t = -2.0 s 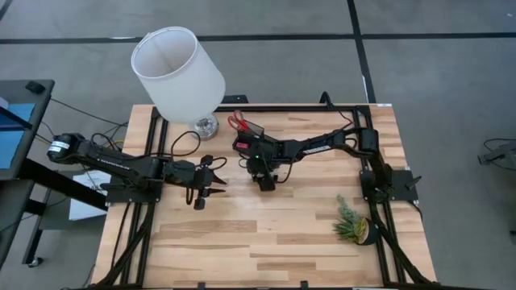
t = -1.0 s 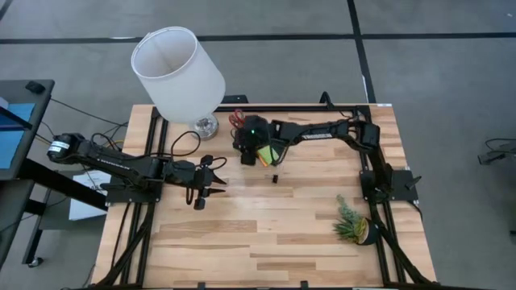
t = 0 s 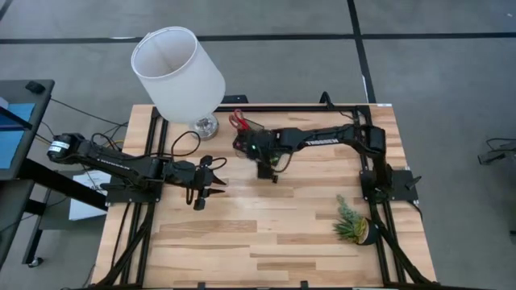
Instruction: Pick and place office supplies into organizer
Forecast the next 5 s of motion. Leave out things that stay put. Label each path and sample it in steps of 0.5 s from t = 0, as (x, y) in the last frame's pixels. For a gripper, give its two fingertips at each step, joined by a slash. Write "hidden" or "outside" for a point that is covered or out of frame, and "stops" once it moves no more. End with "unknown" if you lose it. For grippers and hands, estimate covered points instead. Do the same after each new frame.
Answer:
robot's left gripper: (226, 185)/(225, 191) (226, 185)/(226, 191) (227, 186)/(226, 192) (227, 187)/(227, 193) (227, 187)/(227, 193) (227, 187)/(227, 193) (227, 187)/(227, 193) (228, 188)/(227, 194) (228, 191)/(227, 197) (228, 190)/(228, 197) (212, 183)/(210, 189)
robot's right gripper: (255, 162)/(255, 153) (273, 186)/(272, 177) (274, 186)/(276, 174) (272, 181)/(275, 170) (276, 185)/(278, 174) (275, 186)/(277, 175) (273, 186)/(274, 180) (237, 165)/(239, 158) (247, 146)/(251, 139) (250, 152)/(254, 143) (267, 151)/(270, 140)

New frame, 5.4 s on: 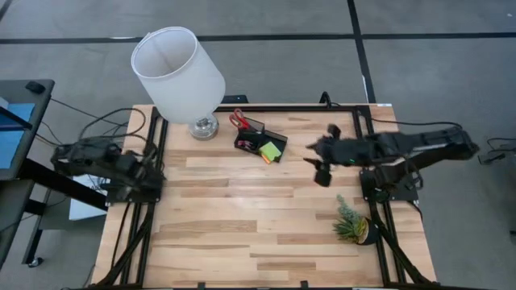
robot's left gripper: (169, 180)/(166, 187) (177, 184)/(174, 192) (191, 192)/(188, 198) (197, 196)/(193, 203) (199, 197)/(196, 203) stops
robot's right gripper: (302, 157)/(305, 146) (312, 175)/(311, 167) (313, 180)/(312, 172) stops

